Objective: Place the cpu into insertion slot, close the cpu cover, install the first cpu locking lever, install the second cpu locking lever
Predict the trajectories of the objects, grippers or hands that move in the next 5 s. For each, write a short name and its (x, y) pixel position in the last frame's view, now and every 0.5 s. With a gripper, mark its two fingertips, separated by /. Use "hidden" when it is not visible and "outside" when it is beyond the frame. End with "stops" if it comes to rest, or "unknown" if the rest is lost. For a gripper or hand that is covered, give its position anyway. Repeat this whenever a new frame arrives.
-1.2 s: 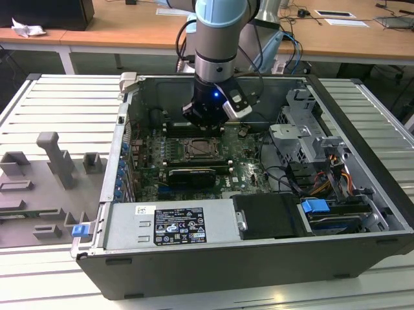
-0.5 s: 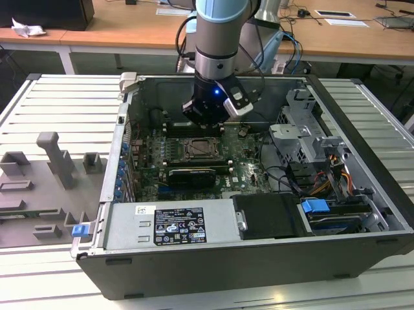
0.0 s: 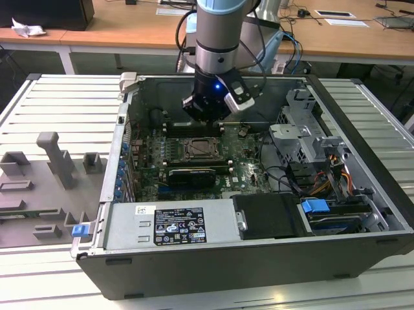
gripper: (208, 133)/(208, 133) (209, 135)/(209, 135) (209, 138)/(209, 138) (210, 141)/(209, 141) (211, 146)/(210, 146) (211, 148)/(211, 148) (212, 153)/(211, 153) (202, 154)/(202, 154) (192, 154)/(192, 155) stops

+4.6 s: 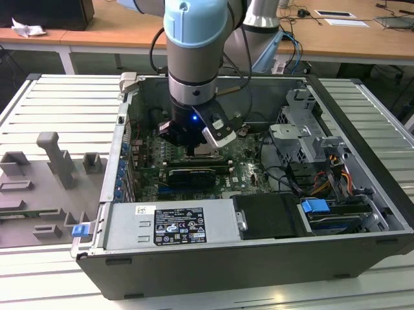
gripper: (191, 156)/(191, 156) (190, 157)/(190, 157) (190, 158)/(189, 158) (187, 160)/(187, 160) (187, 160)/(186, 160) (187, 163)/(186, 163) (187, 163)/(186, 163) (186, 162)/(186, 162) (184, 161)/(184, 161) (182, 162)/(182, 162) (182, 158)/(181, 158)

